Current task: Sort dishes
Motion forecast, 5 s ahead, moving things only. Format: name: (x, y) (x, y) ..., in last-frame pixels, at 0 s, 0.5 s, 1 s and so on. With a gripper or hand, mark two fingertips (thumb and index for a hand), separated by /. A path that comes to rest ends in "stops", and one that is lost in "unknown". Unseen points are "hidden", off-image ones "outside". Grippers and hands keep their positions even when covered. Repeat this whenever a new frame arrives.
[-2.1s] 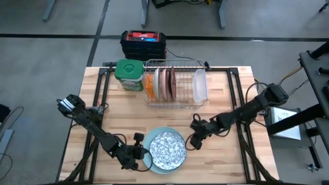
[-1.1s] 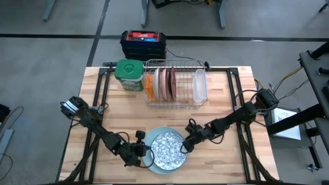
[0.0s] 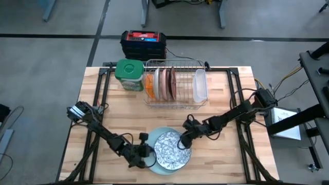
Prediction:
blue-and-white patterned plate: (173, 150) (172, 149) (169, 153) (169, 154) (169, 155) (169, 154) (169, 152) (174, 147) (181, 127) (188, 98) (188, 85)
robot's left gripper: (155, 148)/(155, 148) (155, 149)/(155, 149) (156, 148)/(156, 148) (157, 146)/(157, 146) (157, 145)/(157, 145) (156, 143)/(156, 143) (154, 142)/(154, 142) (153, 141)/(153, 141) (153, 141)/(153, 141) (149, 137)/(149, 137) (147, 128)/(147, 128)
robot's right gripper: (181, 137)/(181, 136) (180, 134)/(180, 134) (176, 137)/(176, 136) (174, 142)/(175, 139) (173, 144)/(173, 141) (171, 140)/(171, 140) (172, 138)/(172, 138) (176, 135)/(176, 135) (186, 121)/(186, 121) (196, 89)/(196, 89) (190, 85)/(190, 85)

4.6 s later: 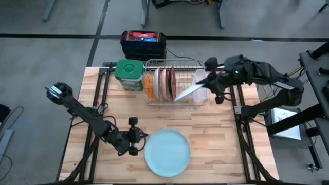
blue-and-white patterned plate: (189, 92) (188, 83) (187, 74) (187, 73) (187, 73) (187, 73) (187, 73) (187, 74) (187, 75) (189, 71) (188, 66)
robot's left gripper: (148, 135)/(148, 135) (146, 127)/(146, 127) (143, 125)/(143, 125) (141, 123)/(141, 123) stops
robot's right gripper: (196, 86)/(196, 86) (189, 82)/(189, 82) (185, 79)/(185, 79) (183, 83)/(183, 83) (184, 83)/(184, 83) (184, 83)/(184, 83) (184, 83)/(184, 83) (184, 83)/(184, 83) (183, 84)/(183, 84) (183, 76)/(183, 76) (183, 67)/(183, 67)

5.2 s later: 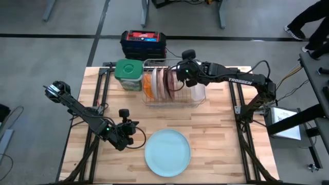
blue-and-white patterned plate: (187, 66) (181, 62) (175, 57) (174, 59) (174, 63) stops
black and yellow controller: hidden hidden (206, 177) (203, 176) (198, 174) (194, 172) (197, 172) (201, 173) (211, 177) (220, 182) hidden
human hand: outside outside (210, 184)/(212, 181) (208, 183)/(209, 178) (206, 181)/(206, 175) (204, 179)/(203, 172) (207, 180)/(207, 172) (210, 181)/(211, 172) outside outside outside
robot's left gripper: (139, 122)/(139, 122) (139, 122)/(139, 122) (139, 122)/(139, 122) (139, 122)/(139, 122) (139, 122)/(139, 122) (139, 122)/(139, 122) (139, 122)/(139, 122) (139, 122)/(139, 122) (139, 122)/(139, 122) (141, 123)/(141, 123) (144, 139)/(144, 139)
robot's right gripper: (183, 64)/(183, 64) (187, 57)/(187, 57) (182, 50)/(182, 50) (177, 55)/(177, 55) (175, 60)/(175, 60) (176, 60)/(177, 58) (179, 60)/(181, 57) (181, 60)/(184, 55) (188, 57)/(191, 52) (192, 75)/(193, 73) (198, 103)/(198, 103)

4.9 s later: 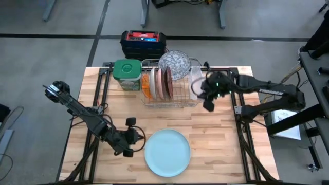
large light blue plate: (168, 153) (168, 153) (168, 153) (169, 152) (169, 152) (173, 144) (182, 108) (190, 84) (186, 84) (180, 90) (173, 96)
robot's left gripper: (144, 137)/(144, 137) (146, 150)/(146, 150) (147, 151)/(147, 151) (148, 151)/(148, 151) (153, 150)/(153, 150) (152, 151)/(152, 151) (148, 145)/(148, 145) (148, 138)/(148, 138) stops
robot's right gripper: (197, 96)/(197, 96) (199, 127)/(199, 126) (191, 140)/(192, 136) (184, 146)/(186, 140) (179, 147)/(180, 143) (182, 139)/(182, 139) (195, 105)/(195, 105) (207, 83)/(207, 83) (196, 92)/(196, 92) (189, 95)/(189, 95) (185, 97)/(185, 96)

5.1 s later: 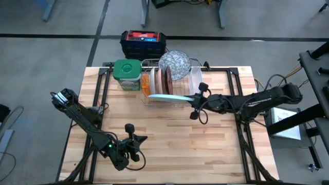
robot's left gripper: (147, 137)/(147, 137) (147, 137)/(147, 137) (147, 137)/(147, 137) (147, 136)/(147, 136) (147, 136)/(147, 136) (147, 137)/(147, 137) (147, 137)/(147, 137) (147, 137)/(147, 137) (148, 123)/(148, 123) (147, 115)/(147, 115) (145, 109)/(145, 109)
robot's right gripper: (184, 97)/(184, 96) (182, 98)/(183, 96) (179, 97)/(181, 92) (175, 97)/(177, 92) (158, 96)/(159, 94) (161, 96)/(163, 89) (173, 94)/(175, 86) (200, 91)/(202, 87) (203, 93)/(203, 93) (192, 102)/(192, 98) (185, 102)/(186, 95)

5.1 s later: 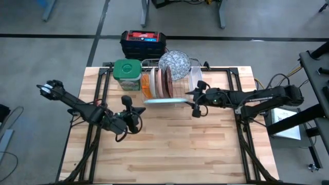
robot's left gripper: (146, 108)/(146, 108) (145, 106)/(145, 106) (145, 109)/(145, 109) (148, 119)/(148, 119) (146, 118)/(146, 118) (138, 110)/(138, 110) (135, 105)/(135, 105) (121, 81)/(121, 81) (100, 66)/(100, 66) stops
robot's right gripper: (184, 101)/(185, 94) (186, 98)/(188, 91) (190, 100)/(192, 92) (198, 102)/(199, 94) (199, 105)/(200, 101) (208, 106)/(208, 106) (211, 110)/(211, 110) (209, 111)/(209, 111) stops

